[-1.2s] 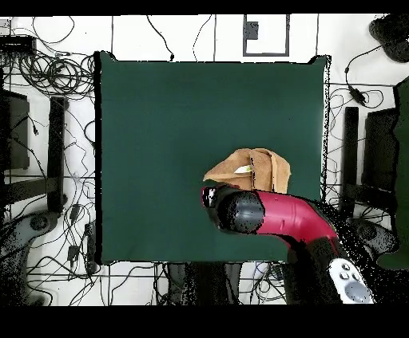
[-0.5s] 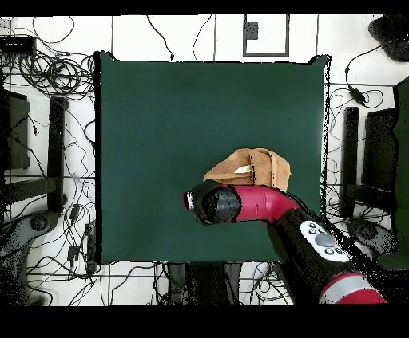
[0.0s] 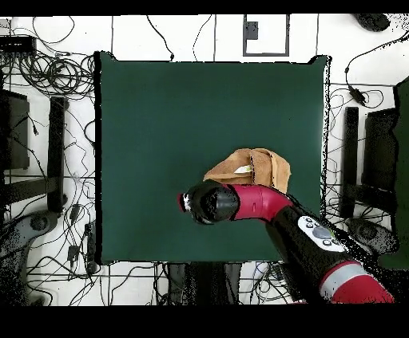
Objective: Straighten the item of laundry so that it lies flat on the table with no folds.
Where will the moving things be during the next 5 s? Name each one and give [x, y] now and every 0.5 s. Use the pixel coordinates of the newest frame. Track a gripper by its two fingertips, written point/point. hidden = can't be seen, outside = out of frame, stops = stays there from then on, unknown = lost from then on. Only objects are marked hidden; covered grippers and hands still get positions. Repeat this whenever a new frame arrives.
robot gripper: [199, 197]/[213, 195] [202, 188]/[217, 186] [201, 177]/[216, 173] [204, 163]/[218, 158] [195, 156]/[209, 149] [198, 161]/[212, 156] [217, 172]/[232, 168] [270, 216]/[285, 213] [276, 233]/[291, 229] [260, 212]/[275, 206] [249, 181]/[266, 174]

